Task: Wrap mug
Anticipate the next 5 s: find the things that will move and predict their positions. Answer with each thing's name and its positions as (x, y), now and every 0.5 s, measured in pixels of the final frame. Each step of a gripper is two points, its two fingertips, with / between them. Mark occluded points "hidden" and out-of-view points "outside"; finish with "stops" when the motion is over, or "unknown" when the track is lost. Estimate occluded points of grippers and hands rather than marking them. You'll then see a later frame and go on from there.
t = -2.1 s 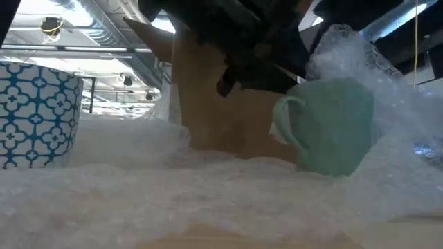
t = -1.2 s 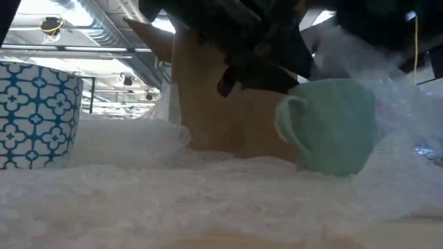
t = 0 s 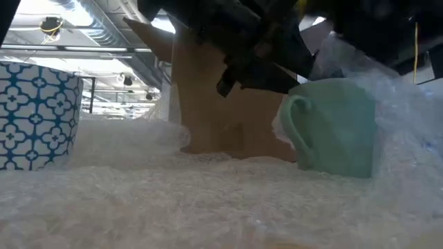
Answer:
left gripper: (316, 85)/(309, 93) (319, 83)/(310, 92) (320, 82)/(313, 92) (320, 82)/(314, 92) (321, 82)/(314, 92) (322, 82)/(314, 92) (322, 82)/(315, 92) (323, 82)/(315, 92) (323, 81)/(314, 91) (324, 68)/(311, 81) (325, 70)/(313, 81)
right gripper: (334, 69)/(345, 75) (332, 84)/(343, 89) (331, 82)/(342, 86) (332, 82)/(342, 86) (329, 74)/(339, 78) (325, 63)/(333, 67) (321, 53)/(328, 55) (326, 71)/(335, 75) (330, 89)/(340, 94) (331, 92)/(340, 96) (331, 93)/(341, 97)

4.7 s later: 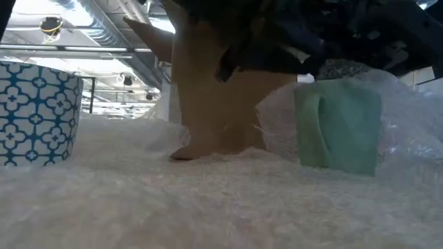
bubble wrap sheet: (267, 182) (268, 183) (268, 183) (268, 183) (268, 183) (272, 179) (274, 175) (274, 174) (274, 175) (274, 179) (274, 182)
left gripper: (325, 56)/(310, 72) (325, 79)/(315, 88) (324, 81)/(316, 90) (324, 80)/(316, 90) (323, 78)/(315, 90) (319, 75)/(310, 89) (313, 76)/(303, 89) (310, 77)/(300, 90) (314, 69)/(302, 83) (322, 51)/(307, 67) (317, 67)/(305, 82)
right gripper: (330, 92)/(340, 96) (332, 94)/(342, 98) (332, 88)/(341, 92) (325, 81)/(334, 85) (318, 74)/(327, 78) (314, 69)/(323, 75) stops

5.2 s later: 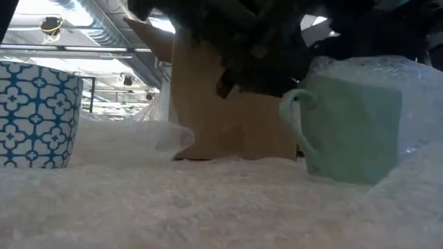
green mug: (346, 129) (346, 129) (342, 129) (337, 129) (338, 127) (344, 121) (349, 121) (350, 127) stops
bubble wrap sheet: (273, 183) (273, 183) (274, 180) (274, 176) (275, 176) (277, 172) (277, 175) (275, 182) stops
left gripper: (311, 82)/(302, 96) (309, 84)/(300, 98) (305, 85)/(297, 99) (301, 86)/(294, 100) (303, 85)/(296, 98) (309, 75)/(302, 89) (313, 65)/(303, 79) (315, 57)/(301, 73) (316, 46)/(300, 64) (315, 57)/(301, 72) (313, 68)/(302, 81)
right gripper: (315, 66)/(325, 74) (334, 62)/(345, 68) (334, 51)/(349, 63) (334, 39)/(353, 58) (327, 47)/(345, 63) (334, 48)/(348, 60) (338, 50)/(350, 59) (332, 55)/(345, 64) (332, 55)/(345, 64) (330, 53)/(343, 61) (328, 50)/(342, 59)

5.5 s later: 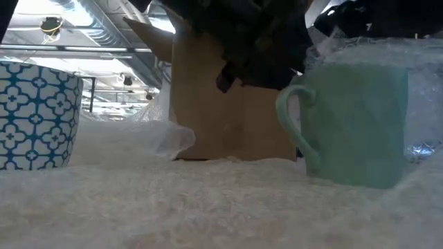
green mug: (349, 125) (349, 125) (359, 118) (371, 123) (373, 126) (373, 127) (373, 127) (375, 126) (380, 124) (377, 125) (374, 127)
left gripper: (311, 79)/(302, 90) (311, 79)/(303, 91) (325, 68)/(313, 83) (331, 77)/(320, 93) (330, 81)/(320, 97) (329, 82)/(319, 98) (329, 82)/(319, 98) (332, 71)/(318, 87) (341, 46)/(317, 60) (335, 61)/(317, 76) (329, 77)/(317, 92)
right gripper: (326, 47)/(341, 56) (323, 45)/(337, 55) (340, 41)/(352, 50) (342, 52)/(355, 60) (344, 51)/(357, 59) (342, 48)/(355, 57) (336, 47)/(350, 58) (335, 51)/(350, 60) (330, 56)/(347, 64) stops

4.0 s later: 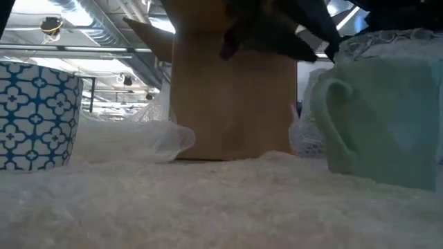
green mug: (380, 124) (377, 125) (374, 127) (373, 127) (373, 127) (371, 127) (370, 127) (368, 127) (361, 128) stops
bubble wrap sheet: (278, 185) (277, 186) (276, 186) (276, 187) (276, 187) (273, 185) (278, 153) (320, 107) (345, 94) stops
left gripper: (341, 46)/(317, 60) (335, 61)/(317, 76) (329, 77)/(317, 92) (260, 104)/(251, 114) (148, 139)/(142, 138) (106, 177)/(97, 193) (161, 127)/(153, 129) (258, 34)/(249, 35) (317, 18)/(309, 22) (329, 31)/(321, 37) (337, 35)/(329, 41)
right gripper: (330, 56)/(347, 64) (330, 57)/(346, 65) (330, 57)/(346, 65) (328, 59)/(343, 67) (323, 61)/(338, 68) (323, 61)/(337, 68) (323, 61)/(337, 69) (327, 62)/(340, 70) (341, 69)/(354, 75) (356, 67)/(369, 73) (354, 30)/(365, 36)

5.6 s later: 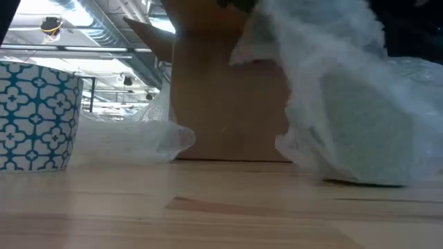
green mug: (361, 125) (365, 127) (365, 127) (365, 127) (363, 127) (361, 128) (358, 128) (345, 124) (344, 125) (348, 128) (351, 129)
bubble wrap sheet: (352, 91) (355, 92) (357, 94) (359, 95) (358, 97) (357, 99) (355, 101) (350, 101) (351, 103) stops
left gripper: (356, 48)/(348, 55) (366, 61)/(357, 68) (366, 61)/(357, 69) (366, 62)/(357, 71) (363, 65)/(353, 74) (357, 69)/(346, 78) (351, 73)/(340, 82) (338, 81)/(329, 92) (340, 78)/(330, 89) (328, 45)/(315, 61) (320, 21)/(303, 40)
right gripper: (372, 68)/(382, 75) (373, 73)/(383, 80) (373, 72)/(384, 79) (374, 71)/(384, 78) (378, 72)/(388, 79) (385, 74)/(396, 81) (392, 76)/(403, 83) (379, 72)/(391, 79) (374, 71)/(386, 78) stops

